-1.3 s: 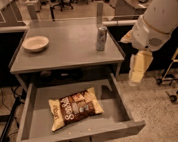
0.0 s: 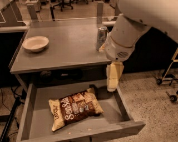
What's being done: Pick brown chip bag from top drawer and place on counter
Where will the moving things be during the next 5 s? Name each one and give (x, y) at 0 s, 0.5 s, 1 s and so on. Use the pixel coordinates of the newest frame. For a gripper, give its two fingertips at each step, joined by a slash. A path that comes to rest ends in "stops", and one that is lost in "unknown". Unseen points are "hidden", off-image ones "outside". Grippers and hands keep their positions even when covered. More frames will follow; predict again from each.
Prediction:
robot gripper: (111, 90)/(109, 83) (110, 92)/(108, 84) (100, 97)/(97, 89) (89, 102)/(87, 93) (85, 105)/(83, 95) (81, 108)/(79, 97) (77, 112)/(76, 99) (73, 116)/(72, 101) (74, 120)/(72, 102) (77, 123)/(75, 103) (81, 123)/(79, 103)

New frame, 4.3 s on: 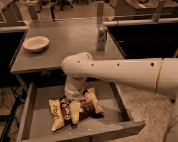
brown chip bag: (76, 108) (76, 108) (76, 108) (76, 109) (76, 111) (76, 111) (76, 110) (78, 109) (80, 107) (81, 106) (84, 104)
robot gripper: (75, 123)/(74, 103) (80, 124)/(78, 103) (80, 122)/(79, 103) (79, 119)/(80, 105) (78, 114)/(80, 108) (78, 113)/(80, 108) (78, 112)/(80, 108) (80, 111)/(81, 106) (81, 109)/(83, 105) (82, 108)/(84, 104) (84, 105)/(86, 101)

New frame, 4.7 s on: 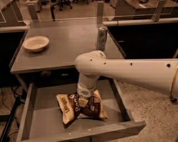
brown chip bag: (81, 106) (86, 103) (88, 100) (90, 99) (92, 97) (94, 95) (94, 92) (94, 89) (93, 86) (92, 80) (90, 71)
robot gripper: (82, 108)/(84, 104) (85, 103)/(87, 99) (87, 100)/(89, 97) (89, 99)/(91, 95) (91, 97)/(93, 93) (93, 95)/(96, 91) (93, 92)/(96, 89) (93, 90)/(96, 86) (92, 87)/(95, 83) (91, 81)/(94, 78) (89, 72)/(92, 69)

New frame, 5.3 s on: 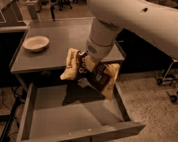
brown chip bag: (90, 72) (87, 63) (86, 60) (82, 58) (75, 55) (75, 53) (72, 47) (72, 45) (71, 44) (68, 44) (66, 44)
robot gripper: (89, 72)/(92, 69) (86, 64)/(89, 61) (85, 60)/(88, 57) (82, 58)/(85, 55) (73, 54)/(77, 52) (73, 52)/(77, 49) (70, 45)/(74, 44) (71, 43)/(74, 41) (69, 42)/(73, 40) (67, 42)/(71, 40) (65, 41)/(69, 39)

